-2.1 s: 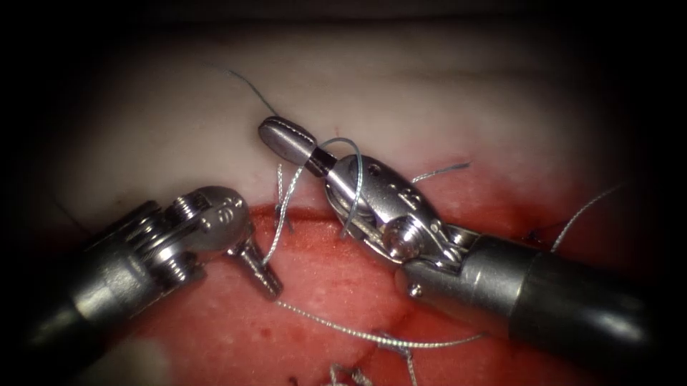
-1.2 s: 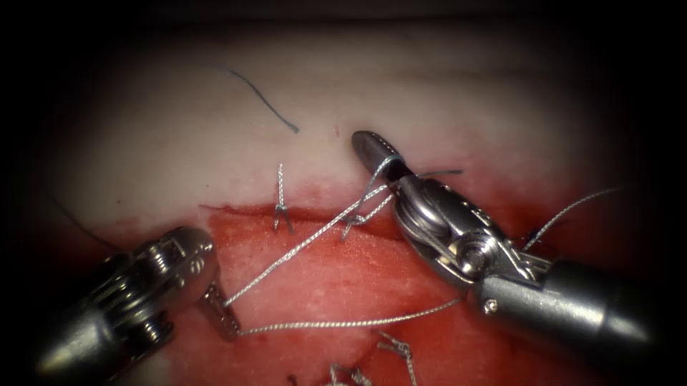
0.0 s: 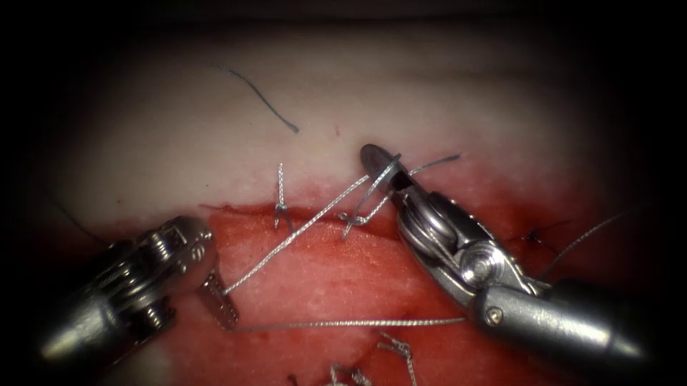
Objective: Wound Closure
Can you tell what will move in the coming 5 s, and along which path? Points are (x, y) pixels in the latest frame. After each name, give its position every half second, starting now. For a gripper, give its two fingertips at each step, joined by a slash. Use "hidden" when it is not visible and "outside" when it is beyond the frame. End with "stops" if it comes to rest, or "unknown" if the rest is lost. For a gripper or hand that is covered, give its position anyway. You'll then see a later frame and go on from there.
long braided suture thread: (343, 274) (354, 281) (354, 281) (332, 266) (327, 265) (334, 269) (342, 273) (334, 275) (322, 277) (318, 269) (312, 270)
left gripper: (236, 322)/(229, 327) (229, 335)/(221, 340) (223, 316)/(216, 322) (174, 273)/(168, 277) (173, 274)/(167, 279) (175, 301)/(169, 306) (176, 332)/(170, 337) outside outside (91, 365)/(86, 370) (72, 353)/(66, 359)
right gripper: (363, 148)/(368, 145) (393, 153)/(398, 150) (410, 148)/(415, 145) (438, 164)/(442, 185) (420, 172)/(428, 202) (386, 137)/(392, 157) (351, 93)/(353, 99) (340, 86)/(342, 89) (335, 89)/(337, 92) (344, 74)/(346, 77) (352, 72)/(354, 75)

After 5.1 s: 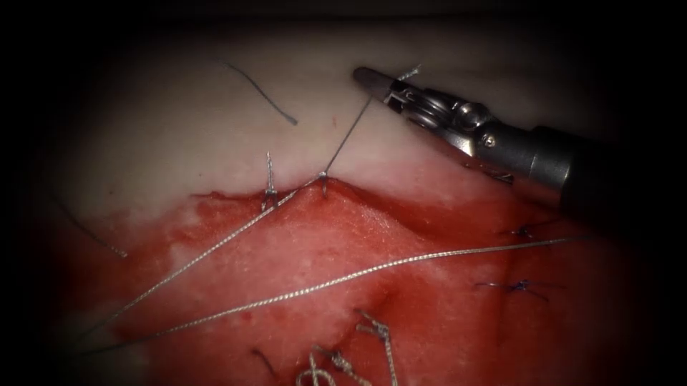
long braided suture thread: (311, 270) (311, 257) (317, 254) (323, 250) (329, 244) (337, 235) (346, 234) (354, 248) (354, 255) (354, 270) (354, 277)
left gripper: (67, 351)/(61, 356) (48, 281)/(43, 287) (79, 258)/(73, 264) (110, 234)/(103, 240) (154, 206)/(146, 211) (221, 182)/(215, 187) (265, 187)/(259, 191) (278, 238)/(273, 243) (291, 270)/(285, 274) (284, 291)/(278, 295) (281, 298)/(274, 303)
right gripper: (353, 72)/(355, 75) (389, 63)/(399, 59) (393, 61)/(408, 53) (397, 59)/(416, 47) (370, 83)/(386, 70) (309, 156)/(312, 149) (310, 176)/(310, 169) (314, 129)/(313, 123) (328, 85)/(333, 82) (347, 97)/(351, 95) (338, 99)/(342, 96)

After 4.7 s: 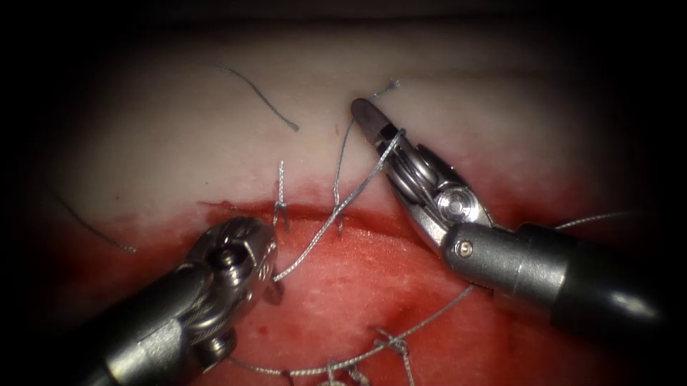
long braided suture thread: (354, 277) (354, 277) (351, 278) (349, 279) (349, 279) (349, 277) (349, 277) (349, 277) (349, 274) (349, 263) (349, 252)
short dark thread offcut: (261, 96) (261, 96) (261, 96) (261, 96) (261, 96) (243, 100) (231, 103) (231, 103) (230, 103) (228, 106) (227, 108)
left gripper: (281, 299)/(275, 303) (281, 299)/(275, 303) (280, 299)/(274, 303) (279, 298)/(273, 302) (278, 299)/(272, 303) (277, 300)/(270, 305) (275, 301)/(269, 305) (274, 300)/(267, 304) (269, 289)/(262, 294) (249, 241)/(242, 245) (229, 192)/(222, 196)
right gripper: (354, 102)/(359, 100) (338, 99)/(342, 96) (332, 90)/(337, 88) (312, 103)/(337, 105) (278, 127)/(295, 127) (273, 123)/(276, 126) (266, 122)/(269, 128) (242, 132)/(245, 137) (231, 141)/(234, 145) (272, 142)/(274, 146) (313, 144)/(315, 148)

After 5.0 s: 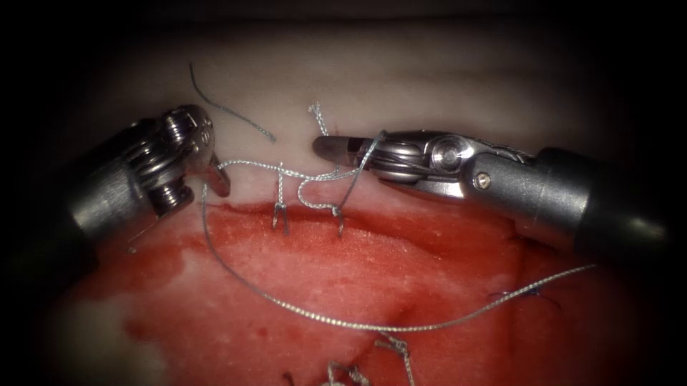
long braided suture thread: (349, 252) (342, 236) (335, 220) (327, 204) (327, 204) (327, 204) (322, 209) (301, 231) (301, 241) (297, 214) (295, 199)
left gripper: (229, 192)/(222, 196) (234, 142)/(228, 147) (239, 92)/(234, 97) (245, 42)/(239, 47) (242, 39)/(237, 44) (240, 36)/(234, 41) (236, 48)/(231, 54) (257, 140)/(252, 148) (252, 177)/(247, 187) (263, 109)/(255, 117) (273, 71)/(264, 78)
right gripper: (313, 144)/(315, 148) (319, 205)/(319, 205) (324, 266)/(324, 262) (330, 327)/(328, 320) (326, 337)/(324, 329) (322, 348)/(319, 338) (353, 351)/(342, 301) (412, 285)/(396, 241) (397, 218)/(399, 178) (345, 202)/(361, 165) (313, 193)/(336, 157)

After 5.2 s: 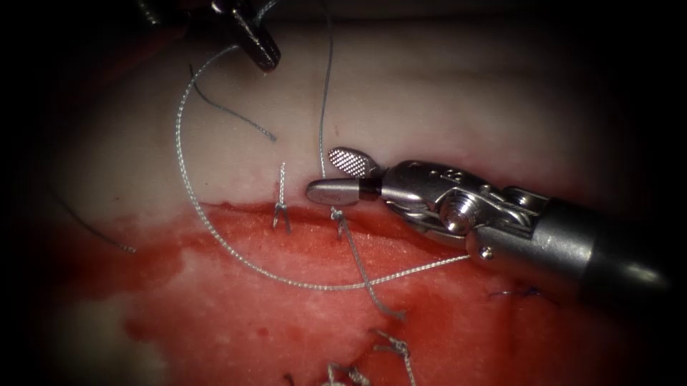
long braided suture thread: (295, 195) (295, 195) (295, 192) (295, 189) (290, 190) (281, 199) (293, 202) (311, 214) (350, 244) (346, 236) (313, 249)
left gripper: (277, 63)/(268, 71) (282, 66)/(273, 74) (282, 64)/(272, 72) (281, 62)/(271, 71) (283, 60)/(272, 69) (276, 69)/(266, 80) (223, 124)/(214, 150) (222, 142)/(198, 189) (283, 137)/(202, 250) (253, 118)/(190, 223) (170, 46)/(175, 133)
right gripper: (306, 192)/(330, 154) (272, 188)/(296, 151) (266, 177)/(294, 143) (260, 167)/(291, 136) (258, 162)/(281, 139) (274, 161)/(280, 152) (345, 148)/(364, 131) (393, 136)/(419, 115) stops

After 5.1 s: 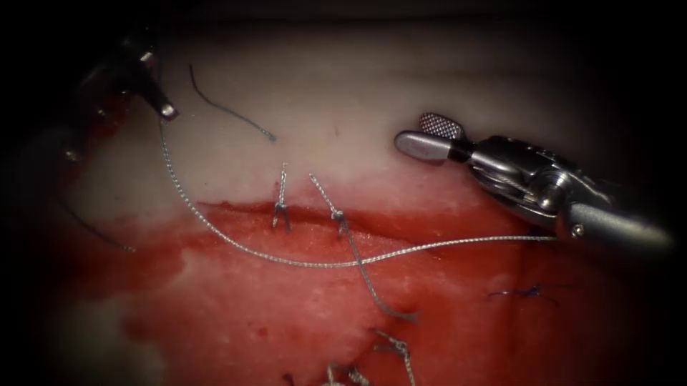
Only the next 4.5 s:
long braided suture thread: (306, 252) (311, 261) (319, 268) (326, 260) (332, 249) (329, 249) (324, 251) (318, 254) stops
left gripper: (153, 32)/(172, 115) outside outside (334, 196)/(277, 303) (398, 264)/(360, 331) (410, 283)/(379, 336) (403, 254)/(383, 290) (383, 193)/(377, 211) (365, 156)/(363, 169) (348, 124)/(347, 137)
right gripper: (395, 140)/(421, 118) (392, 139)/(419, 117) (392, 143)/(419, 120) (394, 144)/(421, 122) (395, 140)/(421, 119) (395, 140)/(421, 119) (397, 140)/(423, 119) (400, 140)/(426, 118) (372, 165)/(396, 134) (338, 196)/(359, 155)

